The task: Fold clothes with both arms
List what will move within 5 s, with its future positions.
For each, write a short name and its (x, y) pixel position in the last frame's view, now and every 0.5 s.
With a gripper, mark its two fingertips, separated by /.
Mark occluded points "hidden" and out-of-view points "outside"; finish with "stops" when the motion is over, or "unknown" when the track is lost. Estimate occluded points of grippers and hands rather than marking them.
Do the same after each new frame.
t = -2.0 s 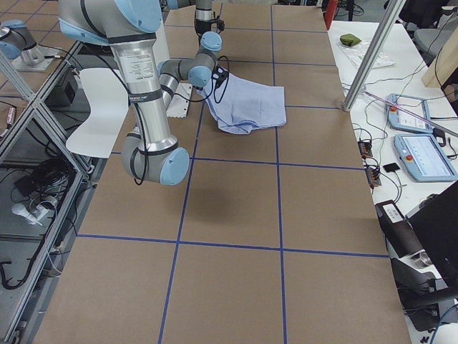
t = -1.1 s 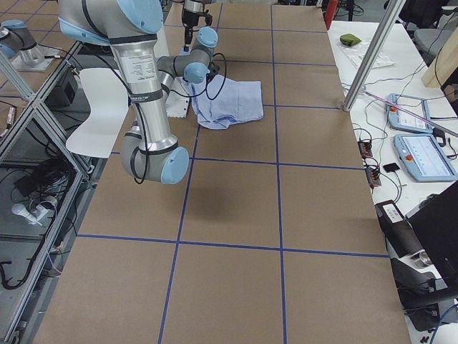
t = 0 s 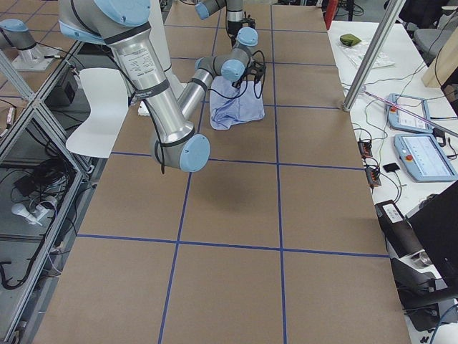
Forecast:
light blue striped shirt: (235, 99) (239, 99) (241, 99) (243, 99) stops
robot's left gripper: (235, 59)/(235, 59) (247, 64)/(247, 65) (250, 68)/(250, 68) (250, 69)/(250, 69) (250, 69)/(251, 70) (254, 62)/(257, 67) (255, 59)/(259, 65) (259, 55)/(261, 61) (265, 48)/(267, 54) (268, 45)/(270, 52) (274, 38)/(276, 45)
robot's right gripper: (238, 88)/(238, 88) (251, 93)/(251, 93) (259, 98)/(259, 98) (264, 100)/(263, 101) (264, 100)/(264, 102) (267, 92)/(263, 102) (266, 88)/(261, 101) (258, 89)/(256, 102) (261, 89)/(262, 100) (272, 92)/(275, 102) (284, 88)/(287, 99)

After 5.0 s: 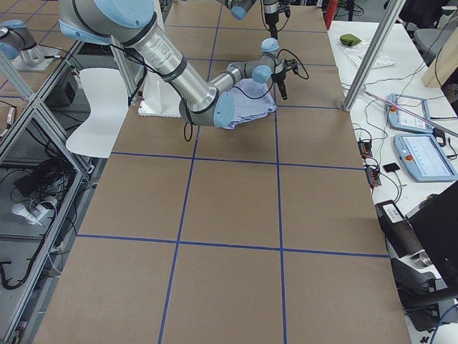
robot's left gripper: (273, 39)/(275, 46) (285, 22)/(285, 29) (287, 4)/(284, 12) outside/(276, 6) outside/(274, 6) outside/(269, 6) outside/(262, 3) outside/(255, 2) stops
robot's right gripper: (283, 88)/(286, 99) (302, 91)/(305, 104) (312, 123)/(319, 138) (298, 175)/(307, 196) (285, 201)/(290, 223) (276, 213)/(280, 236) (275, 215)/(278, 238) (273, 218)/(274, 242) (256, 219)/(253, 243) (244, 219)/(239, 243) (243, 220)/(239, 244)

